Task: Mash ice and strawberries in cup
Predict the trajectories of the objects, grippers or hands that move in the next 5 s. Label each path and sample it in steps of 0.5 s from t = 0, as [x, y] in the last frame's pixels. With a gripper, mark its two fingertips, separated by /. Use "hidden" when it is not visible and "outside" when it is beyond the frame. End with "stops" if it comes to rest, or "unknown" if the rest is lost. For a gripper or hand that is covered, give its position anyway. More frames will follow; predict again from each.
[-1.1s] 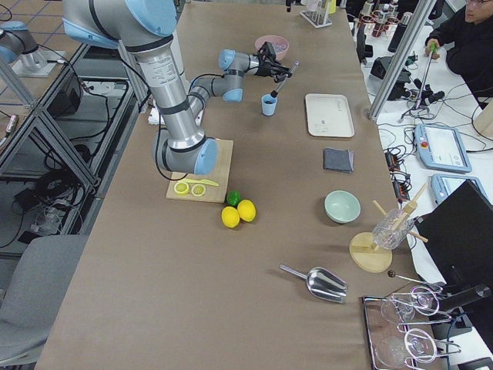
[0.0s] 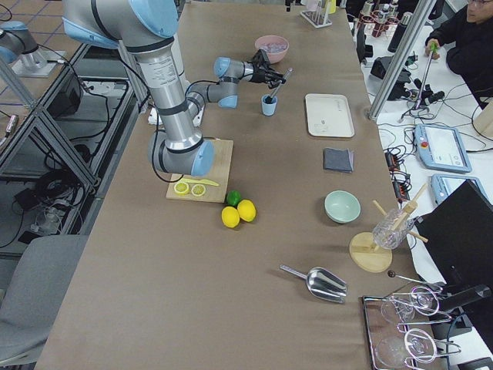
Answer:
steel muddler with black tip: [280, 86] [280, 82] [281, 78] [282, 74] [281, 84] [283, 86] [284, 87] [286, 95] [284, 133] [277, 157] [273, 175]
robot's right gripper: [284, 78]/[285, 82] [284, 78]/[285, 82] [285, 63]/[287, 67] [287, 66]/[289, 70] [286, 76]/[288, 80] [284, 76]/[286, 80] [284, 63]/[286, 67] [294, 88]/[296, 92] [293, 127]/[295, 131] [284, 155]/[285, 160] [284, 178]/[285, 183]

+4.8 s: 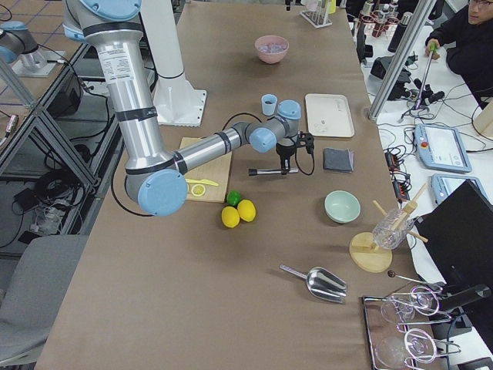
steel muddler with black tip: [273, 171] [273, 179] [273, 187] [274, 192] [274, 195] [274, 196] [274, 196] hidden hidden hidden hidden
robot's left gripper: [289, 5]/[287, 13] [290, 3]/[288, 12] [291, 3]/[288, 12] [291, 3]/[289, 12] [291, 3]/[288, 12] [292, 3]/[289, 11] outside/[295, 2] outside outside/[286, 1] stops
robot's right gripper: [283, 170]/[284, 174] [284, 185]/[285, 190] [284, 188]/[285, 193] [284, 189]/[285, 194] [286, 181]/[287, 197] [297, 173]/[299, 191] [298, 200]/[302, 223] [284, 226]/[287, 252] [276, 231]/[281, 256] [273, 234]/[277, 260] [270, 235]/[274, 261]

